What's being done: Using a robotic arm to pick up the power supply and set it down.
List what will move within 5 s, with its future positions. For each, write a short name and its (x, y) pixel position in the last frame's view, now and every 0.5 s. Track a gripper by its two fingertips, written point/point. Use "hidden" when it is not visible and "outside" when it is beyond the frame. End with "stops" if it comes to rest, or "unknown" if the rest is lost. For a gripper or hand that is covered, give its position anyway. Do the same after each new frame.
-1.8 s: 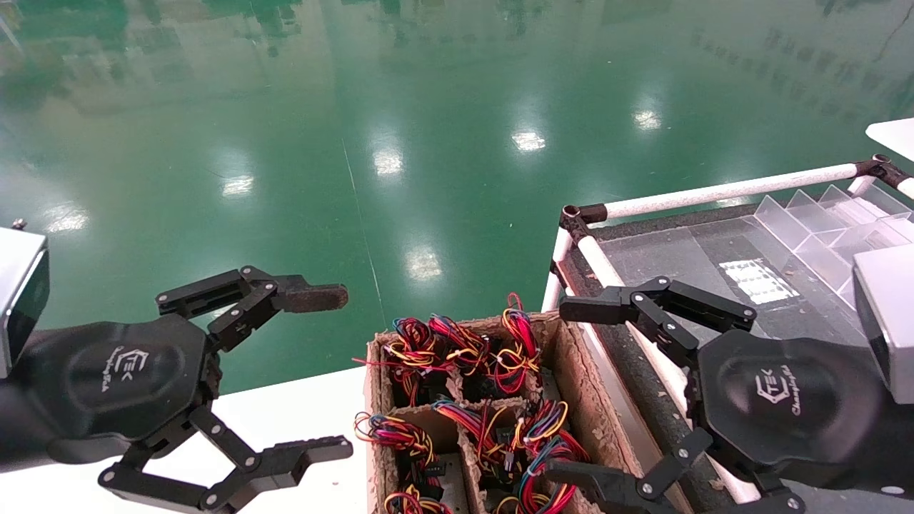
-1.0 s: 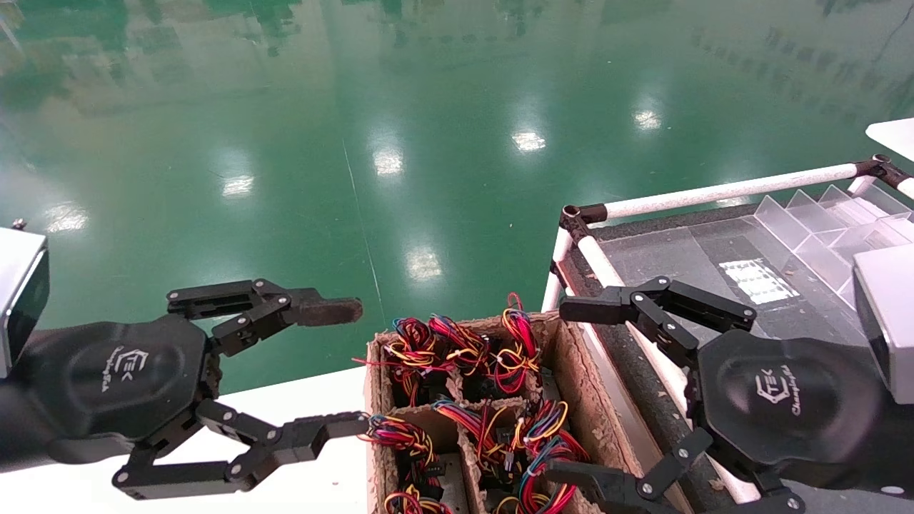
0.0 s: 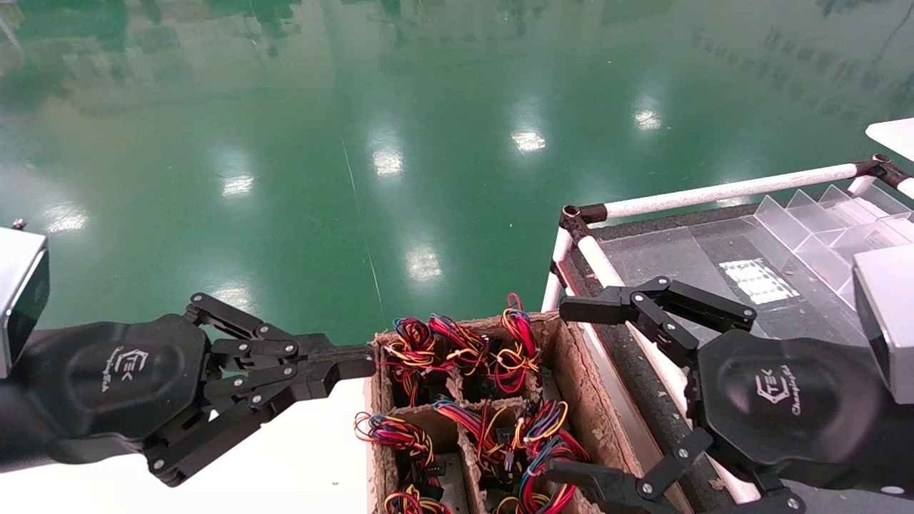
gray power supply with colored cables: (547, 444) (547, 444) (547, 444) (547, 444) (547, 444) (547, 444) (547, 444) (548, 443) (561, 417) (582, 305) (647, 232)
robot's left gripper: (359, 318)/(359, 303) (359, 316)/(359, 305) (357, 333)/(356, 290) (345, 365)/(345, 265) (330, 388)/(333, 251) stops
robot's right gripper: (555, 473)/(560, 347) (556, 471)/(561, 346) (578, 436)/(590, 348) (564, 440)/(580, 373) (544, 453)/(559, 389) (539, 451)/(552, 400) (540, 446)/(547, 419) (541, 432)/(544, 424) (548, 364)/(550, 358) (593, 198)/(597, 192) (673, 95)/(678, 90)

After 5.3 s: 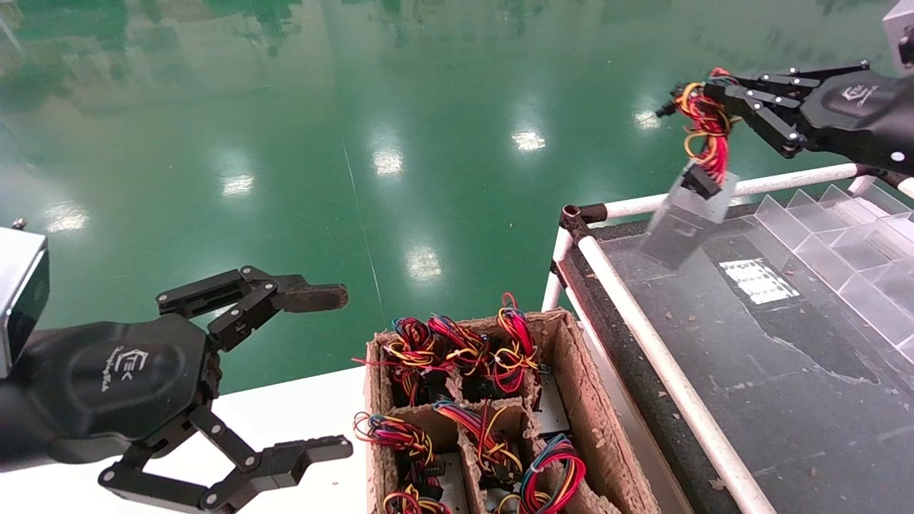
gray power supply with colored cables: (691, 197) (672, 205) (652, 214) (637, 213) (626, 207) (628, 208) (628, 207) (624, 207) (622, 208) (624, 206) (616, 209)
robot's right gripper: (701, 111)/(706, 106) (680, 147)/(684, 142) (639, 135)/(643, 131) (620, 112)/(625, 108) (606, 113)/(611, 108) (615, 118)/(619, 114) (618, 118)/(622, 114) (598, 117)/(603, 113) (597, 124)/(601, 121) (601, 126)/(608, 120) (601, 110)/(623, 94)

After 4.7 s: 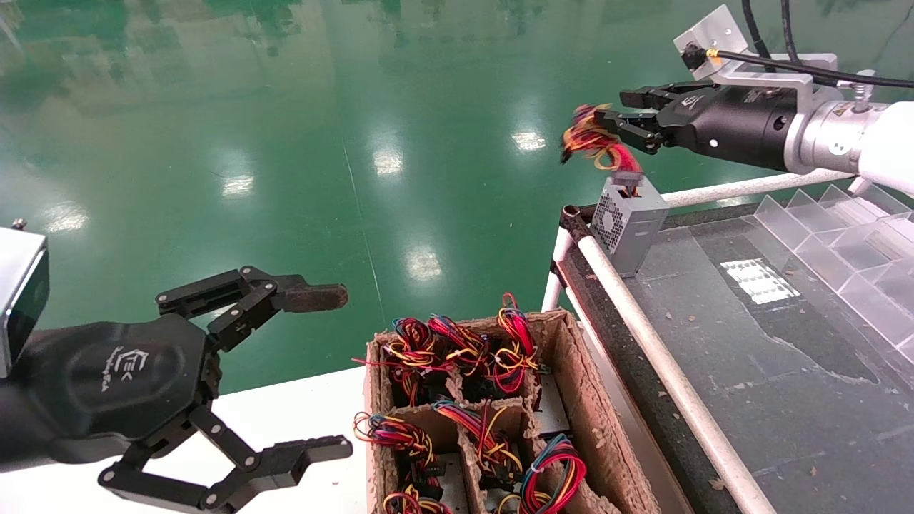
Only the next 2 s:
robot's right gripper: (601, 125)/(612, 116) (603, 98)/(633, 78) (604, 109)/(646, 78) (594, 157)/(633, 113) (573, 258)/(601, 191)

